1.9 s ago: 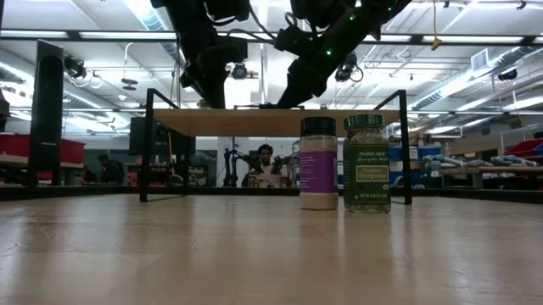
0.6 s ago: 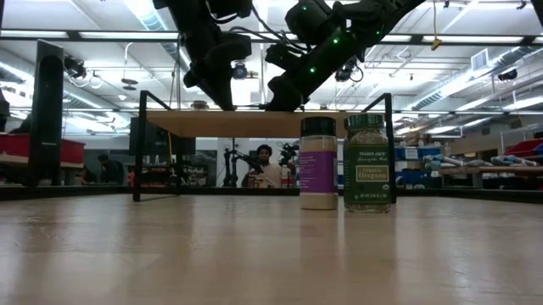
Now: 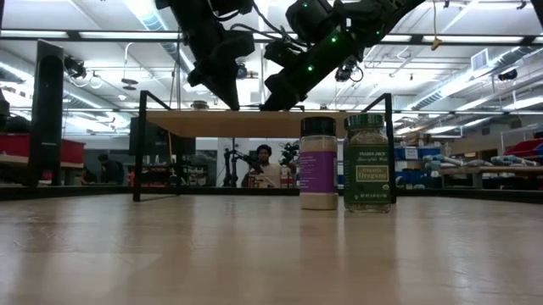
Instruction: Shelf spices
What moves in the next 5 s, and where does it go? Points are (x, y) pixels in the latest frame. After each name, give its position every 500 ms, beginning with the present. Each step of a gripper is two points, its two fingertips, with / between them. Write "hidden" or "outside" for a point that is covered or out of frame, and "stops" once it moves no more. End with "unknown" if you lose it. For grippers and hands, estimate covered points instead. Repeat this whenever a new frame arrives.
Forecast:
robot's left gripper: (238, 110)/(238, 110) (244, 101)/(244, 101) (237, 111)/(237, 111) (243, 119)/(243, 119) (240, 122)/(240, 122) (234, 124)/(234, 124) (233, 123)/(233, 123) (235, 99)/(235, 99) (258, 30)/(257, 29) (290, 82)/(286, 77) (316, 109)/(313, 102)
robot's right gripper: (260, 113)/(260, 113) (255, 82)/(255, 82) (269, 12)/(269, 12) outside outside outside outside outside outside outside outside

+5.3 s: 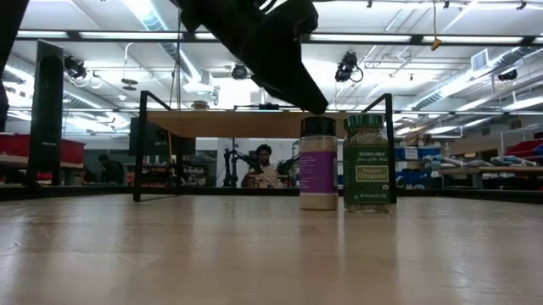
purple-label spice jar: (319, 164) (320, 164) (320, 164) (321, 139) (317, 99) (302, 72) (281, 90) (274, 98) (276, 99) (279, 97) (282, 96)
robot's left gripper: (323, 111)/(325, 106) (319, 139)/(321, 134) (323, 142)/(328, 139) (322, 137)/(325, 134) (324, 64)/(328, 53) (298, 60)/(308, 57) (274, 84)/(286, 81) (269, 90)/(282, 88) (273, 94)/(287, 91) (279, 89)/(294, 85) (283, 67)/(300, 61)

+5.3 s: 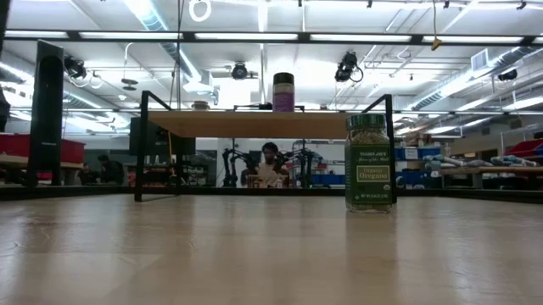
green oregano jar: (368, 164) (368, 164) (368, 164) (368, 164) (368, 164) (368, 164) (369, 164) (364, 147) (339, 81) (327, 73) (331, 96)
robot's left gripper: (269, 0)/outside outside (188, 43)/(188, 23) (191, 62)/(189, 42) (191, 61)/(188, 42) (189, 65)/(186, 46) (189, 65)/(186, 46) (189, 65)/(186, 46) (190, 65)/(186, 46) (190, 63)/(187, 44) (192, 61)/(189, 42)
robot's right gripper: outside outside outside (343, 28)/(342, 46) (373, 114)/(367, 117) (369, 121)/(363, 131) (367, 136)/(361, 145) (370, 134)/(365, 143) (335, 38)/(332, 49) (324, 56)/(326, 61) (329, 83)/(330, 88)

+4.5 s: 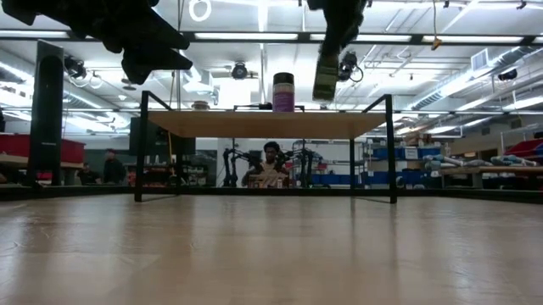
green oregano jar: (327, 73) (331, 96) (326, 97) stops
robot's left gripper: (190, 63)/(187, 44) (192, 61)/(189, 42) (191, 62)/(188, 44) (189, 67)/(186, 49) (189, 68)/(186, 51) (187, 58)/(185, 41) (178, 22)/outside (166, 17)/outside (164, 24)/(162, 6) (148, 9)/outside (149, 27)/(143, 10)
robot's right gripper: (324, 56)/(326, 61) (329, 83)/(330, 88) (322, 86)/(322, 91) (309, 81)/(308, 83) (297, 56)/(296, 55) (295, 49)/(294, 49) (296, 52)/(296, 52) (282, 60)/(282, 60) (279, 3)/(279, 3) outside outside

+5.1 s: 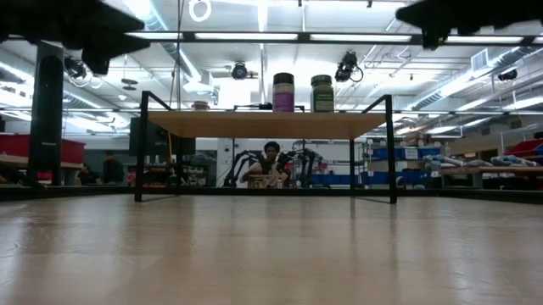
purple-label spice jar: (283, 95) (283, 95) (283, 95) (283, 95) (283, 95) (283, 95) (283, 95) (286, 80) (290, 61) (319, 48) (339, 54)
robot's left gripper: (148, 41)/(143, 24) (149, 54)/(145, 38) (155, 44)/(152, 26) (164, 34)/(160, 16) (164, 36)/(160, 18) (164, 38)/(160, 21) stops
robot's right gripper: (398, 13)/(398, 13) (373, 38)/(373, 38) outside (285, 24)/(285, 29) (286, 64)/(287, 69) (282, 74)/(285, 82) (281, 79)/(282, 85) (277, 76)/(278, 82) (277, 49)/(279, 54) (314, 28)/(317, 32) (332, 33)/(336, 38)

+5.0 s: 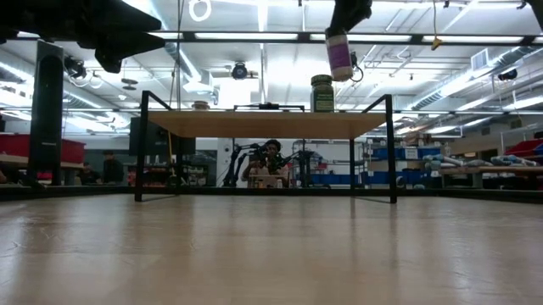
purple-label spice jar: (339, 54) (344, 67) (340, 86) (333, 96) (331, 94) (329, 93) stops
green oregano jar: (322, 97) (322, 97) (322, 97) (308, 96) stops
robot's left gripper: (164, 41)/(159, 24) (163, 40)/(159, 23) (163, 39)/(158, 22) (163, 39)/(158, 22) (163, 39)/(158, 22) (163, 39)/(158, 22) (163, 38)/(157, 20) (163, 38)/(157, 20) (163, 38)/(157, 20) (164, 34)/(158, 15) (164, 31)/(158, 11)
robot's right gripper: (332, 33)/(336, 38) (335, 48)/(342, 52) (329, 69)/(338, 72) (324, 82)/(334, 83) (316, 77)/(328, 79) (319, 78)/(332, 79) (318, 78)/(332, 79) (320, 78)/(334, 79) (310, 49)/(321, 53) (321, 56)/(322, 56) (316, 67)/(316, 67)

